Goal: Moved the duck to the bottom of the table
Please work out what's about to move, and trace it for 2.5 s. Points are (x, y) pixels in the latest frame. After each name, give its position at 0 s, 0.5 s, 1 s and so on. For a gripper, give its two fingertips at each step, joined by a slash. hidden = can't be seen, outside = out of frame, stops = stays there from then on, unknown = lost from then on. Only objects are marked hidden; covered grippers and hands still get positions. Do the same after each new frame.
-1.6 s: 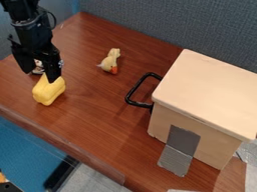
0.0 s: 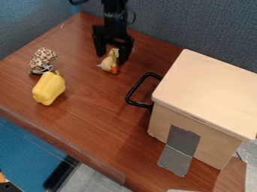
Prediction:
yellow plush duck: (110, 62) (106, 59) (92, 70) (79, 94) (78, 110) (76, 123)
black robot gripper: (100, 56)/(122, 64) (101, 58)/(112, 62) (88, 68)/(95, 72) (73, 85)/(83, 94) (68, 91)/(83, 106) (64, 95)/(84, 116)

